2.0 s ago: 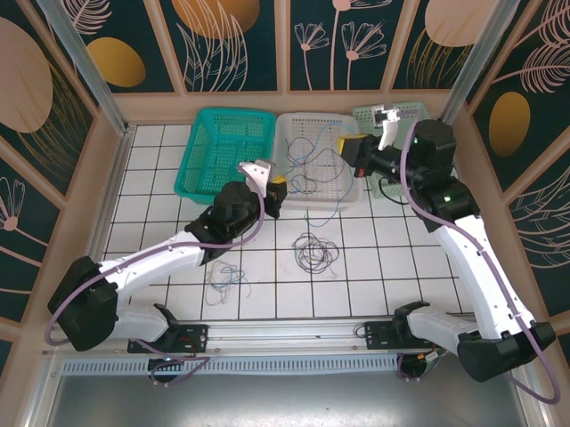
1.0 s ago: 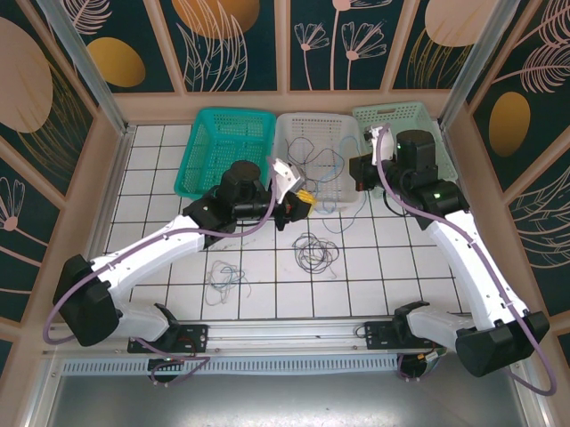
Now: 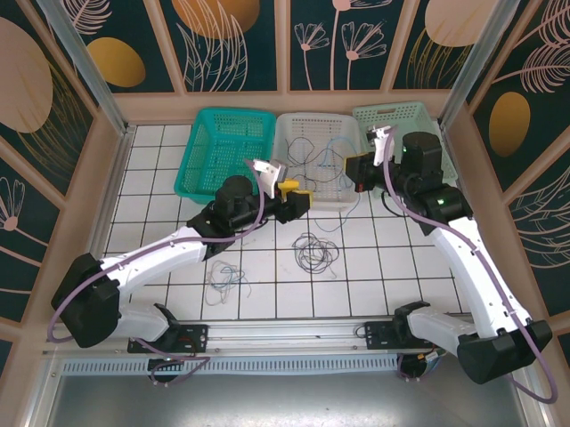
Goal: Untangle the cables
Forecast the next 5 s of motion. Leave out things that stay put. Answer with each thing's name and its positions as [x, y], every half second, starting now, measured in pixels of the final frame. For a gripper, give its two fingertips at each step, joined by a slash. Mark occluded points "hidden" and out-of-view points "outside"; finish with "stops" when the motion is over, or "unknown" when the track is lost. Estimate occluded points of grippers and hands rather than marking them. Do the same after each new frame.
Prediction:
blue cable: [338, 176] [345, 166] [372, 157] [409, 167] [412, 165] stops
robot's left gripper: [298, 184]/[312, 193] [301, 171]/[321, 184] [292, 177]/[314, 188] [287, 177]/[310, 188] [286, 178]/[309, 189] [283, 182]/[308, 192] [279, 191]/[304, 199] [277, 209]/[300, 216] [279, 223]/[300, 228] [258, 218]/[285, 220] [255, 216]/[283, 218]
robot's right gripper: [345, 160]/[345, 160] [344, 155]/[344, 155] [387, 124]/[388, 124] [439, 131]/[439, 131] [448, 132]/[448, 132] [424, 133]/[425, 134] [413, 149]/[426, 161] [380, 158]/[395, 166] [338, 219]/[350, 220] [325, 242]/[335, 243] [330, 234]/[330, 234]

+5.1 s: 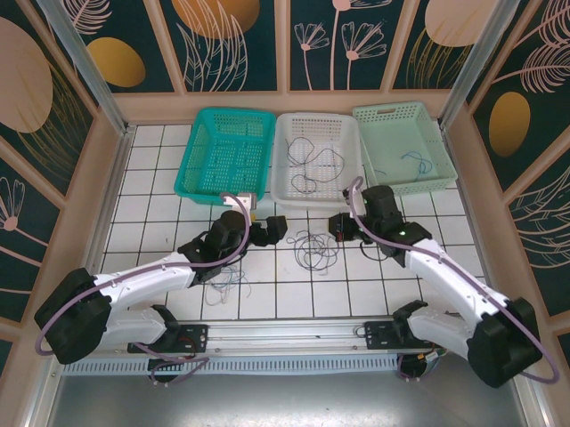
white cable: [314, 250] [304, 222] [301, 213] [302, 213] [303, 219] [303, 203] [313, 193] [313, 189] [307, 184] [288, 167] [242, 156]
dark purple cable: [314, 250] [302, 238] [299, 238] [300, 238] [299, 246] [291, 231] [312, 222] [311, 225] [311, 229] [324, 246] [337, 257]
black cable: [313, 248] [301, 239] [300, 239] [301, 240] [300, 248] [293, 232] [313, 222] [312, 224] [312, 228] [324, 246] [337, 257]
robot's left gripper: [256, 216]/[283, 218] [269, 210]/[293, 216] [281, 191]/[302, 204] [290, 185]/[310, 203] [309, 198]/[309, 198] [301, 181]/[301, 181] [307, 174]/[307, 174] [312, 170]/[312, 170] [305, 158]/[305, 158] [272, 138]/[272, 138] [224, 113]/[224, 113]
robot's right gripper: [328, 224]/[328, 224] [318, 196]/[318, 196] [314, 189]/[314, 189] [311, 201]/[311, 201] [314, 203]/[315, 202] [330, 210]/[349, 201] [310, 239]/[327, 232] [297, 229]/[315, 225] [307, 231]/[308, 231] [324, 251]/[324, 251] [337, 258]/[338, 258]

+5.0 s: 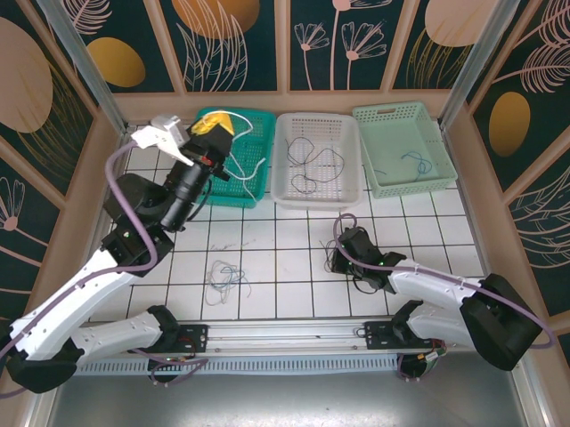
white cable: [242, 156] [236, 140] [230, 127] [227, 131] [234, 148] [242, 177] stops
dark purple cable: [337, 257] [337, 257] [336, 257] [334, 255] [334, 255] [334, 255] [324, 251] [322, 248] [313, 244] [309, 241] [306, 238]
black cable: [337, 257] [337, 257] [336, 257] [335, 255] [335, 255] [335, 255] [326, 251] [322, 248] [312, 250] [309, 256] [307, 255]
robot's left gripper: [225, 113]/[225, 113] [215, 102]/[215, 102] [204, 82]/[204, 82] [212, 103]/[212, 103] [224, 126]/[225, 126] [220, 140]/[230, 137] [237, 155]/[253, 156] [261, 193]/[274, 196] [289, 207]/[299, 211] [298, 204]/[308, 208] [299, 194]/[309, 199]
robot's right gripper: [337, 258]/[338, 258] [338, 259]/[340, 259] [337, 257]/[339, 258] [337, 257]/[339, 257] [337, 257]/[338, 258] [337, 257]/[338, 258] [334, 252]/[341, 253] [332, 241]/[332, 241] [318, 228]/[318, 228] [308, 211]/[308, 211] [304, 196]/[304, 195]

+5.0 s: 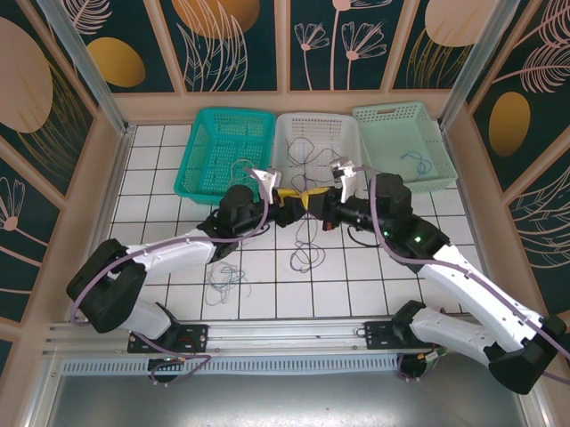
dark purple cable: [306, 238] [306, 237] [304, 234] [302, 231] [299, 228] [293, 233] [287, 239] [283, 242] stops
black cable: [307, 255] [306, 255] [304, 251] [301, 248] [298, 244] [293, 241] [287, 238] stops
robot's left gripper: [298, 193]/[309, 199] [283, 180]/[297, 187] [302, 189]/[313, 197] [310, 197]/[315, 202] [277, 166]/[281, 168] [262, 157]/[265, 158] [260, 157]/[265, 159] [244, 177]/[261, 180] [243, 186]/[260, 189] stops
robot's right gripper: [304, 196]/[304, 196] [306, 201]/[306, 201] [306, 200]/[307, 200] [306, 202]/[306, 201] [316, 218]/[316, 217] [318, 217]/[327, 214] [314, 243]/[327, 242] [302, 244]/[315, 243] [296, 247]/[307, 245] [294, 242]/[304, 241] [292, 240]/[299, 240]

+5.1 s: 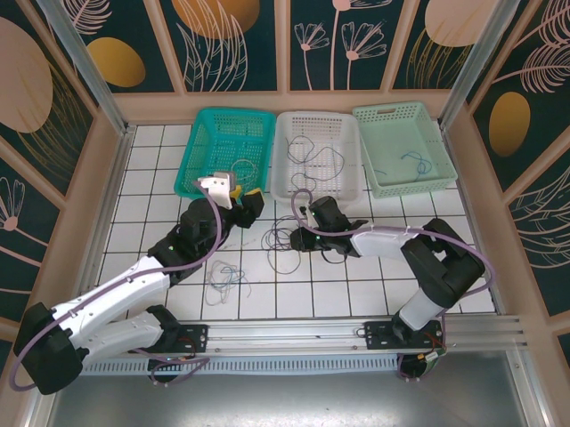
dark purple cable: [283, 242] [284, 239] [291, 218] [305, 173] [312, 163] [318, 155] [321, 152] [320, 148] [317, 142] [312, 135] [316, 119]
black cable: [283, 237] [283, 236] [291, 238] [303, 230] [307, 250] [310, 254] [312, 244] [312, 249] [311, 246] [308, 244] [307, 241]
robot's left gripper: [241, 188]/[259, 190] [240, 189]/[258, 191] [240, 187]/[258, 189] [258, 188]/[274, 193] [277, 192]/[291, 198] [288, 208]/[300, 212] [302, 222]/[310, 227] [302, 232]/[309, 238] [305, 239]/[312, 247] [303, 246]/[312, 251] [309, 238]/[319, 238]
robot's right gripper: [292, 241]/[298, 240] [297, 234]/[297, 234] [309, 192]/[309, 192] [324, 143]/[324, 143] [337, 112]/[337, 112] [343, 102]/[343, 102] [352, 94]/[352, 94] [344, 87]/[344, 87] [343, 80]/[343, 80] [338, 76]/[339, 76] [340, 71]/[340, 71]

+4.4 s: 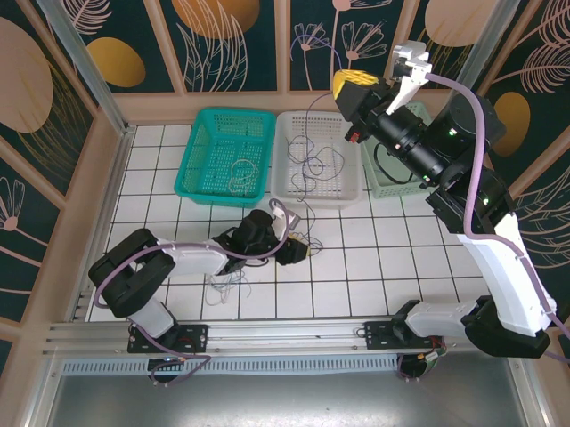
dark purple cable: [312, 138] [315, 122] [319, 106] [323, 109] [320, 136] [318, 156] [319, 161] [320, 165] stops
black cable: [308, 245] [307, 242] [306, 239] [299, 239] [296, 234] [295, 227] [293, 220] [292, 214] [296, 209] [304, 207] [309, 207]
robot's left gripper: [301, 243]/[309, 249] [307, 239]/[318, 240] [310, 238]/[310, 238] [298, 240]/[298, 240] [300, 231]/[300, 231] [300, 224]/[300, 224] [300, 214]/[302, 215] [293, 207]/[294, 207] [301, 195]/[302, 195] [307, 199]/[308, 199] [310, 198]/[314, 198]
robot's right gripper: [338, 76]/[339, 76] [340, 72]/[340, 72] [354, 54]/[354, 54] [361, 24]/[362, 24] [333, 89]/[333, 89] [317, 141]/[332, 140] [314, 158]/[337, 155] [311, 212]/[326, 209] [297, 228]/[315, 216] [296, 220]/[312, 210] [304, 214]/[304, 214]

